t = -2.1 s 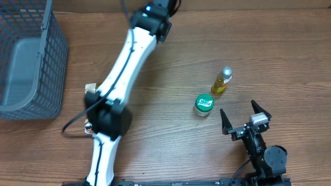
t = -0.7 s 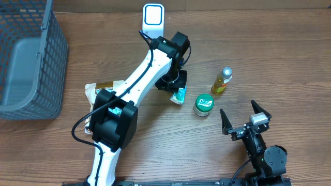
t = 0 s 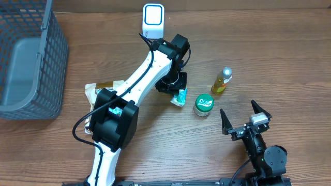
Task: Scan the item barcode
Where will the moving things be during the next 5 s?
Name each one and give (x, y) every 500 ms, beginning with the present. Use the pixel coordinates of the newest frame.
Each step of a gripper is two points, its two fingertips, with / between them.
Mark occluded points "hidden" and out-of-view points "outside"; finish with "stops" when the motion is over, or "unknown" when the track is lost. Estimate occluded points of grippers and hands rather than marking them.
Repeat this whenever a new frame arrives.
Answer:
small teal Kleenex tissue pack: (179, 97) (180, 97) (183, 99) (184, 99) (189, 91) stops
robot's left gripper: (177, 95)/(177, 95) (178, 95)/(179, 95) (180, 97)/(181, 97) (180, 97)/(181, 97) (186, 88)/(186, 88) (186, 88)/(187, 88) (185, 89)/(187, 89) (188, 86)/(191, 86) (185, 86)/(197, 86) (180, 89)/(203, 88) (160, 79)/(186, 79)

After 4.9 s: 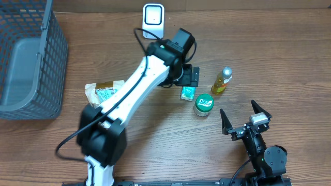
teal plastic packet: (109, 102) (109, 102) (109, 102) (109, 102) (109, 102) hidden hidden hidden (150, 101) stops
robot's left gripper: (168, 81)/(193, 81) (110, 84)/(139, 81) (93, 98)/(121, 94) (99, 109)/(124, 104) (103, 113)/(124, 108) (107, 115)/(119, 111) (111, 97)/(122, 94) (140, 95)/(153, 94) (140, 99)/(158, 98) (145, 101)/(157, 101) (146, 103)/(155, 103)

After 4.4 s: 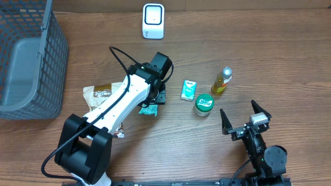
robot's left gripper: (145, 101)/(158, 100) (146, 101)/(156, 101) (141, 107)/(150, 107) (135, 107)/(149, 108) (145, 98)/(155, 100) (143, 100)/(154, 103) (143, 103)/(154, 107) (141, 101)/(155, 107) (148, 93)/(160, 98) (148, 97)/(159, 101) (148, 93)/(164, 99)

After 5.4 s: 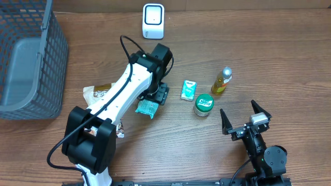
teal plastic packet: (150, 102) (150, 102) (150, 102) (150, 102) (150, 102) (150, 102) (150, 102) (150, 102) (150, 102) (155, 99) (161, 89)
robot's left gripper: (141, 97)/(159, 102) (139, 108)/(155, 112) (143, 106)/(151, 108) (139, 108)/(150, 110) (138, 105)/(155, 108) (132, 95)/(149, 97) (135, 106)/(148, 106) (137, 108)/(149, 107) (143, 108)/(146, 107) (142, 101)/(143, 101) (159, 100)/(159, 100)

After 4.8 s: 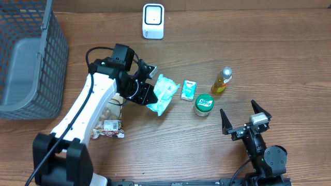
teal plastic packet: (163, 95) (158, 81) (154, 68) (149, 55) hidden (143, 2) (147, 4) (153, 7) (141, 6) (139, 9) (149, 13)
robot's left gripper: (154, 100)/(155, 100) (160, 104)/(161, 104) (161, 104)/(161, 104) (137, 58)/(137, 59) outside outside (141, 7)/(141, 7) (149, 8)/(149, 9) (136, 6)/(136, 6) (135, 11)/(135, 12) (145, 12)/(145, 13)

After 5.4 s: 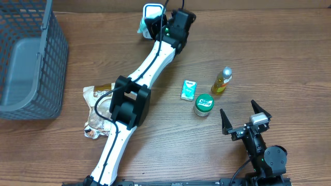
small teal Kleenex tissue pack: (189, 90) (189, 90) (189, 90) (197, 105) stops
teal plastic packet: (147, 25) (164, 51) (179, 75) (189, 96) (186, 95) stops
jar with green lid: (204, 105) (204, 105) (204, 105) (211, 111) stops
robot's left gripper: (149, 25)/(149, 25) (172, 60)/(172, 60) (175, 77)/(176, 77) (182, 95)/(185, 97) (175, 92)/(190, 100) (166, 71)/(184, 78) (118, 63)/(143, 65) (76, 86)/(100, 80) (85, 112)/(107, 106) (93, 116)/(112, 110) (107, 111)/(122, 107)

